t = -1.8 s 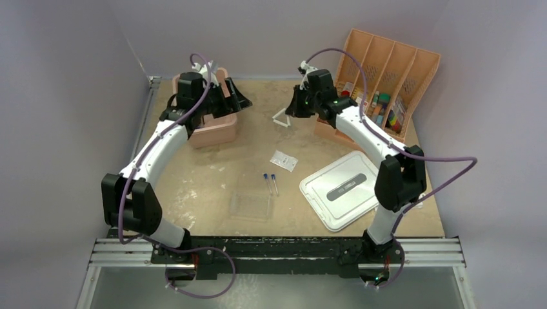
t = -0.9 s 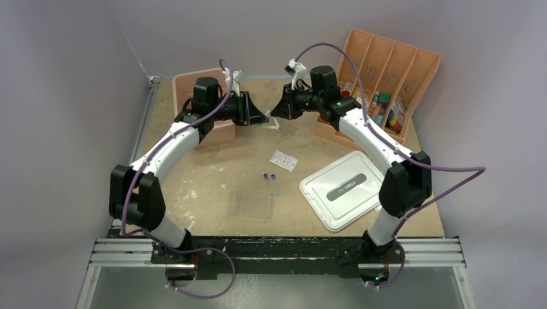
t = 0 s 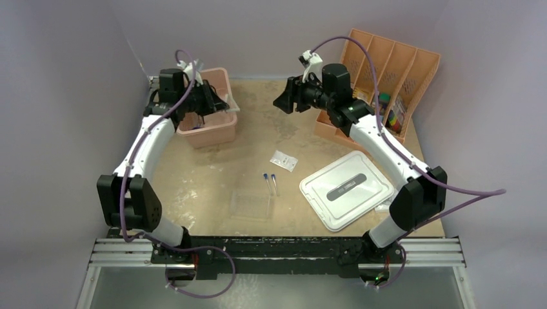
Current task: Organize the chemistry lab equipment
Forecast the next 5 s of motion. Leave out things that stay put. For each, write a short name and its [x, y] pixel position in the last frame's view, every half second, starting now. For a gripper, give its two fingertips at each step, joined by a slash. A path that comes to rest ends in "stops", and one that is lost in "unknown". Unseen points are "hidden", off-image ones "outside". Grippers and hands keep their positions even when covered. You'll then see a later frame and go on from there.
white clay triangle: [230, 105] [211, 115] [214, 122] [215, 122] [217, 122] [218, 122] [218, 122] hidden hidden hidden hidden
small white packet: [284, 160] [284, 160] [284, 160] [284, 160] [284, 160] [284, 161] [285, 161] [285, 154] [285, 142] [285, 129] [280, 117]
robot's left gripper: [227, 106]/[228, 106] [212, 116]/[214, 115] [216, 125]/[217, 124] [211, 127]/[217, 123] [194, 115]/[208, 110] [207, 97]/[220, 91] [220, 96]/[233, 92] [222, 101]/[235, 97] [237, 114]/[249, 109] [246, 117]/[257, 112] [260, 108]/[268, 101]
robot's right gripper: [275, 102]/[286, 97] [274, 106]/[286, 103] [273, 109]/[285, 107] [275, 110]/[287, 109] [280, 128]/[295, 125] [284, 153]/[298, 147] [280, 162]/[291, 154] [283, 158]/[287, 156] [288, 152]/[289, 152] [289, 130]/[289, 130] [278, 106]/[278, 106]

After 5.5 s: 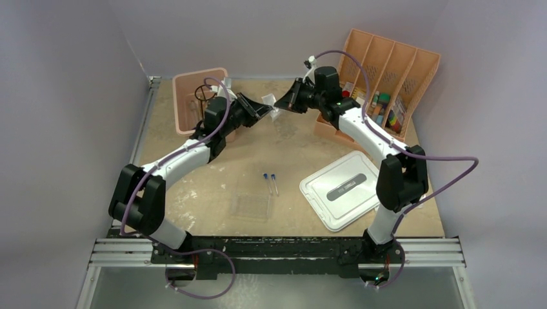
small white packet: [271, 106] [245, 93] [205, 104] [193, 113] [196, 119] [197, 121] [197, 121] hidden [197, 121] stops
robot's left gripper: [271, 108]/[272, 107] [258, 97]/[258, 97] [191, 93]/[192, 92] [189, 113]/[190, 112] [184, 108]/[188, 106] [197, 98]/[204, 94] [233, 107]/[241, 105] [223, 120]/[233, 118] [214, 137]/[225, 133] [208, 176]/[217, 171] [215, 198]/[223, 195]
robot's right gripper: [275, 105]/[275, 105] [281, 99]/[290, 102] [286, 98]/[295, 101] [287, 103]/[296, 106] [286, 104]/[295, 108] [288, 106]/[298, 108] [286, 125]/[299, 125] [275, 150]/[288, 147] [271, 174]/[281, 171] [275, 179]/[282, 177] [278, 179]/[280, 178]

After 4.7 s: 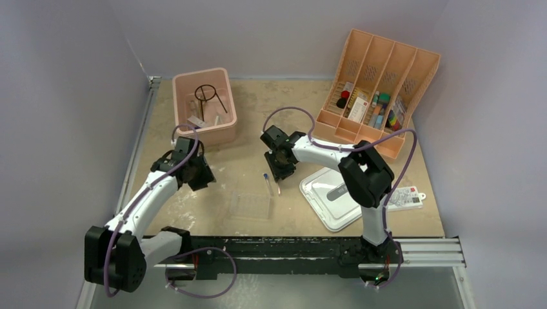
blue-capped test tube: [277, 184] [280, 183] hidden [282, 151] [280, 135] [276, 129] [274, 125] [272, 128] [269, 131] [277, 130] hidden
robot's left gripper: [208, 184]/[215, 180] [220, 203]/[227, 201] [233, 197]/[238, 195] [230, 156]/[243, 150] [261, 133]/[273, 130] [274, 132]/[277, 132] [273, 133]/[275, 134] [270, 137]/[271, 138] [268, 138]/[269, 139] [248, 130]/[264, 136] [215, 124]/[231, 120]
robot's right gripper: [276, 180]/[281, 178] [277, 178]/[279, 177] [279, 166]/[281, 166] [280, 143]/[282, 143] [276, 121]/[278, 122] [271, 120]/[273, 121] [270, 117]/[282, 121] [270, 121]/[278, 124] [269, 125]/[271, 126] [279, 123]/[281, 124] [268, 144]/[270, 143]

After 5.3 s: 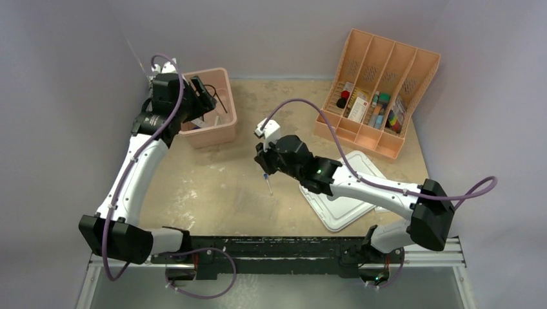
robot's right gripper: [255, 158]/[257, 156] [240, 184]/[242, 181] [238, 182]/[239, 180] [240, 183]/[241, 181] [240, 187]/[242, 184] [239, 178]/[241, 176] [240, 176]/[241, 174] [239, 187]/[247, 178] [241, 176]/[253, 163] [258, 164]/[272, 158] [263, 174]/[272, 169]

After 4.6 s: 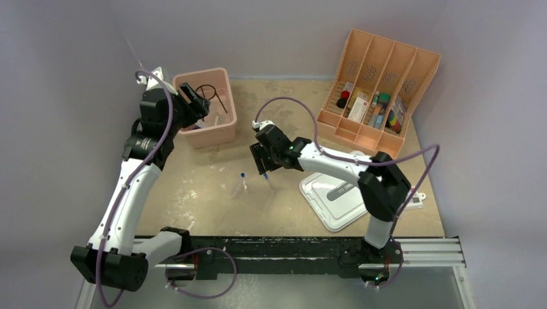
blue-capped test tube: [268, 184] [269, 184] hidden hidden [283, 114] [280, 110] [279, 110] [272, 113] [267, 116] [265, 118] [275, 123]
robot's left gripper: [192, 109]/[208, 101] [189, 108]/[205, 100] [189, 109]/[206, 101] [190, 110]/[208, 102] [215, 106]/[231, 102] [261, 111]/[271, 110] [271, 112]/[273, 113] [266, 120]/[268, 121] [263, 126]/[266, 127] [263, 127]/[265, 128] [248, 119]/[263, 127]
robot's right gripper: [259, 168]/[273, 161] [262, 174]/[272, 170] [266, 176]/[269, 175] [270, 168]/[271, 168] [279, 110]/[281, 110] [272, 92]/[274, 92] [268, 93]/[270, 93] [266, 99]/[276, 100] [263, 108]/[269, 109] [266, 110]/[268, 110] [274, 113]/[276, 113]

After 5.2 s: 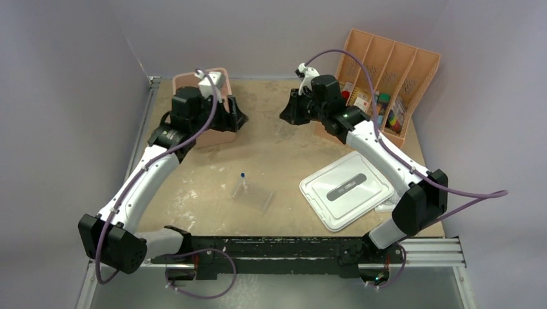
blue-capped test tube: [280, 125] [264, 162] [254, 180] [250, 183] stops
robot's left gripper: [231, 114]/[247, 117] [191, 120]/[209, 112] [181, 122]/[199, 112] [175, 122]/[193, 111] [175, 121]/[193, 110] [175, 121]/[193, 110] [175, 121]/[193, 111] [176, 122]/[194, 111] [176, 120]/[193, 109] [177, 119]/[195, 109] [186, 119]/[204, 111]
robot's right gripper: [281, 115]/[282, 115] [256, 153]/[257, 151] [247, 166]/[248, 165] [243, 172]/[244, 171] [243, 175]/[244, 173] [244, 175]/[245, 174] [245, 177]/[246, 175] [244, 181]/[248, 176] [241, 182]/[254, 167] [244, 165]/[259, 153] [298, 148]/[314, 151]

